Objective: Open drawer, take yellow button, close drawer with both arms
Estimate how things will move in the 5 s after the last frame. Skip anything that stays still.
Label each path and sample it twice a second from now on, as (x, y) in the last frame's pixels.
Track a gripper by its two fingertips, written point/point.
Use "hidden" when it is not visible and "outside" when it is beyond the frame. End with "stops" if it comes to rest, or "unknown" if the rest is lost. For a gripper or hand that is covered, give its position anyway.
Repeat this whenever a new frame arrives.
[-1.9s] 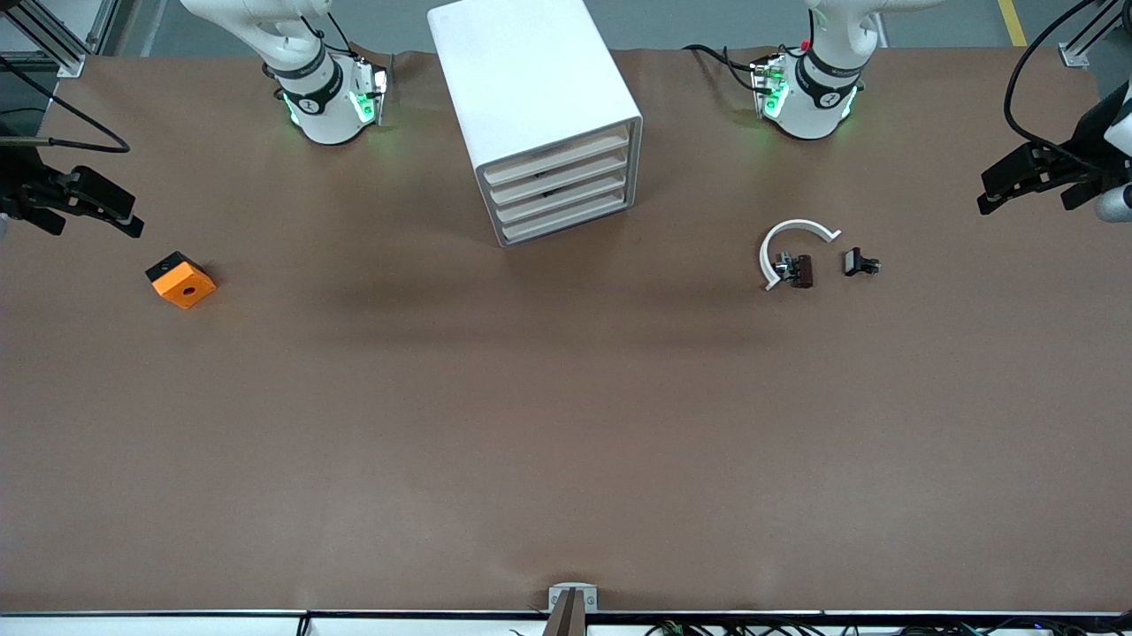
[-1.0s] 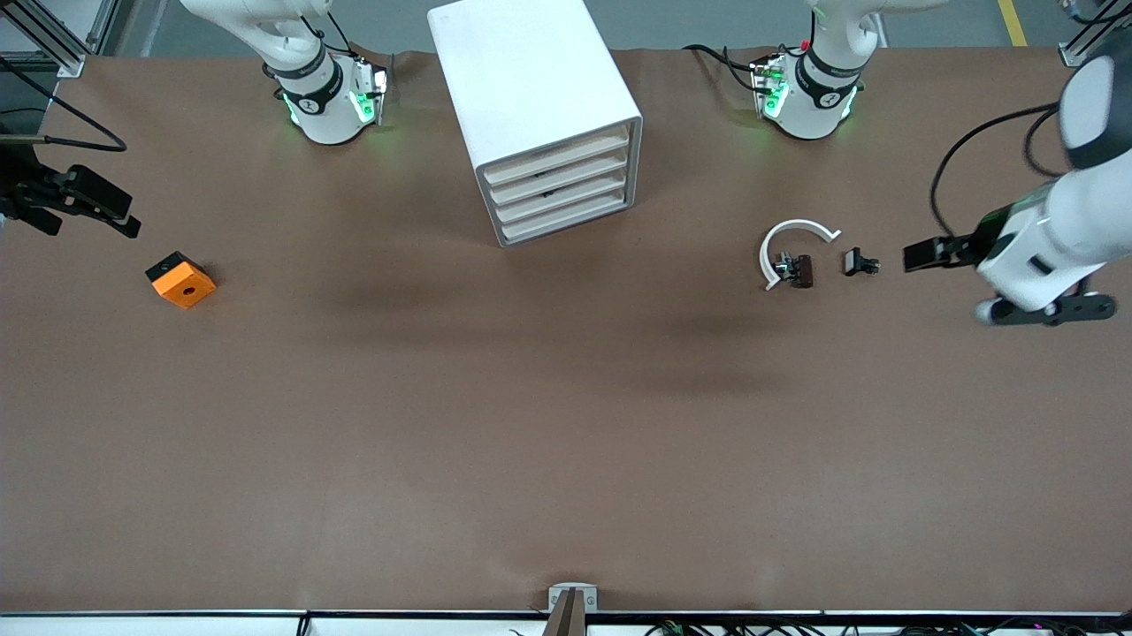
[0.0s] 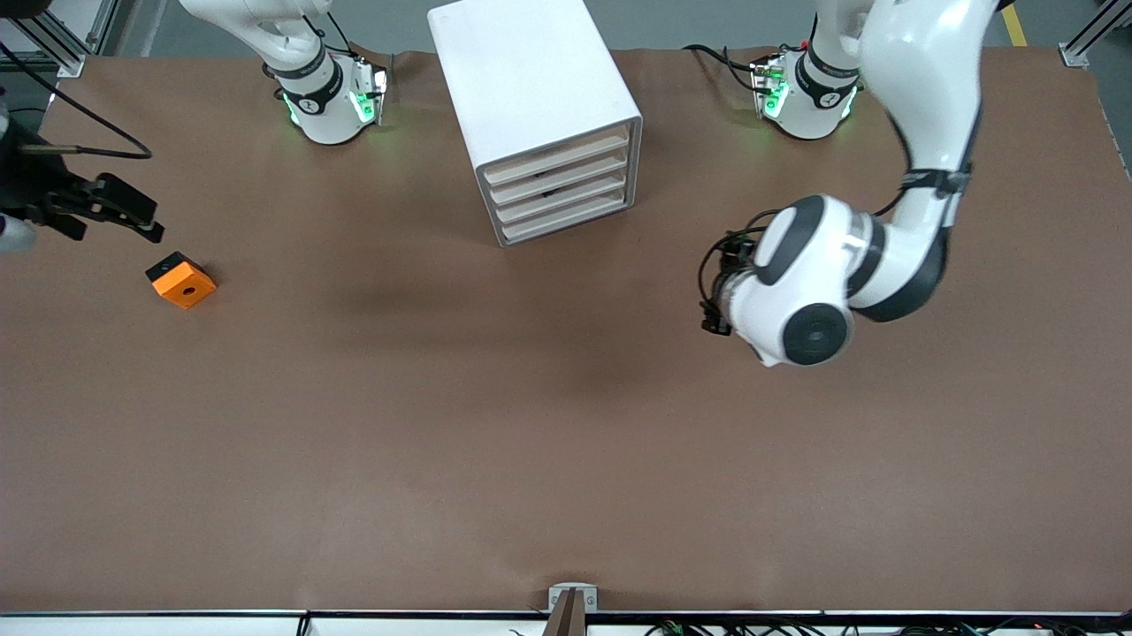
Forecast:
white drawer: (538, 99) (538, 99) (538, 99) (538, 99) (538, 99) (543, 113) (555, 145) (567, 178) (571, 187) stops
robot's left gripper: (707, 301)/(722, 249) (627, 258)/(634, 208) (579, 227)/(581, 181) (563, 207)/(563, 169) (564, 181)/(562, 152) (563, 161)/(562, 154) (576, 184)/(575, 178) (592, 233)/(591, 227) (604, 266)/(598, 242) (650, 313)/(640, 267) (693, 351)/(694, 300)
robot's right gripper: (83, 234)/(155, 236) (174, 212)/(240, 227) (248, 185)/(308, 211) (307, 163)/(361, 195) (366, 152)/(417, 187) (367, 156)/(417, 192) (368, 157)/(418, 193) (430, 154)/(474, 194) (504, 163)/(543, 204) (533, 186)/(569, 226) (548, 201)/(578, 243)

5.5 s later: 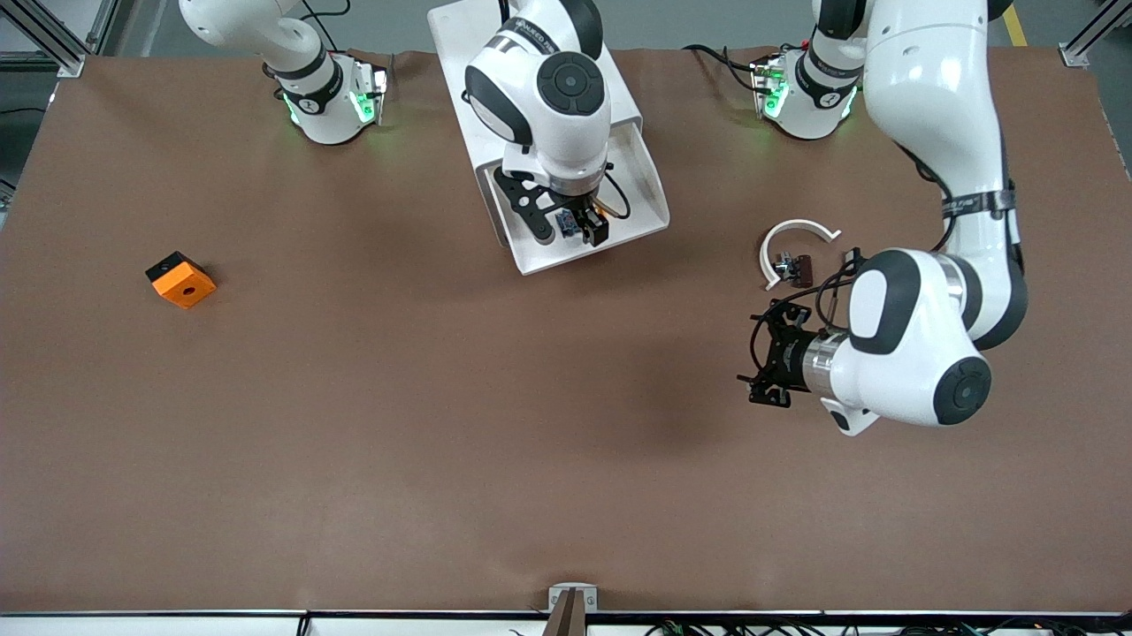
white drawer: (573, 193) (573, 193) (573, 193) (573, 193) (573, 193) (573, 192) (557, 150) (541, 107) stops
yellow button with black body: (580, 217) (579, 218) (542, 228) (394, 230) (270, 280) (222, 327) (204, 343) (213, 358) (223, 363) stops
robot's left gripper: (742, 375)/(755, 320) (766, 365)/(793, 313) (779, 381)/(816, 336) (716, 361)/(766, 334) (632, 316)/(684, 298) (602, 261)/(652, 250) (577, 218)/(626, 210) (557, 176)/(605, 170) (559, 179)/(607, 172) (628, 273)/(678, 257) (725, 338)/(778, 322)
robot's right gripper: (558, 198)/(588, 237) (563, 216)/(577, 235) (523, 224)/(537, 244) (370, 238)/(394, 252) (256, 295)/(282, 299) (212, 341)/(237, 340) (184, 355)/(207, 354) (201, 370)/(222, 369) (209, 375)/(229, 374) (199, 375)/(233, 374) (179, 375)/(228, 373)

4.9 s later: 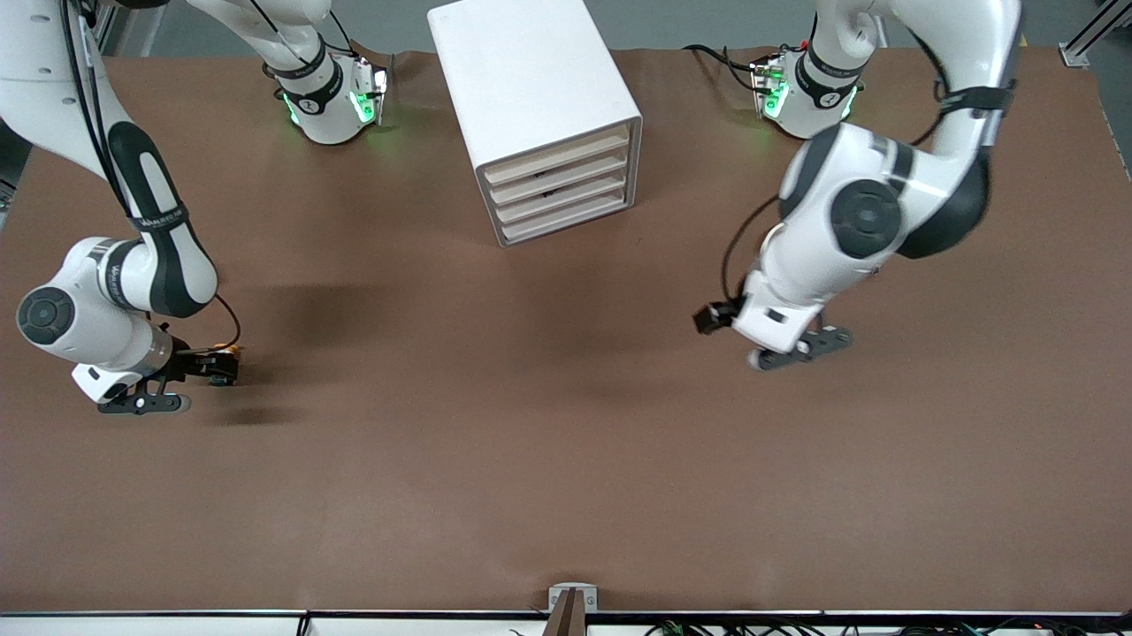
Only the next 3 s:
robot's left gripper: (704, 327)/(757, 312) (802, 363)/(858, 346) (897, 335)/(962, 320) (967, 270)/(1043, 266) (963, 221)/(1039, 217) (966, 222)/(1042, 217) (956, 220)/(1031, 215)
robot's right gripper: (183, 377)/(231, 375) (178, 360)/(229, 358) (186, 325)/(243, 324) (160, 296)/(222, 296) (127, 264)/(194, 264) (76, 218)/(148, 220) (65, 213)/(138, 216)

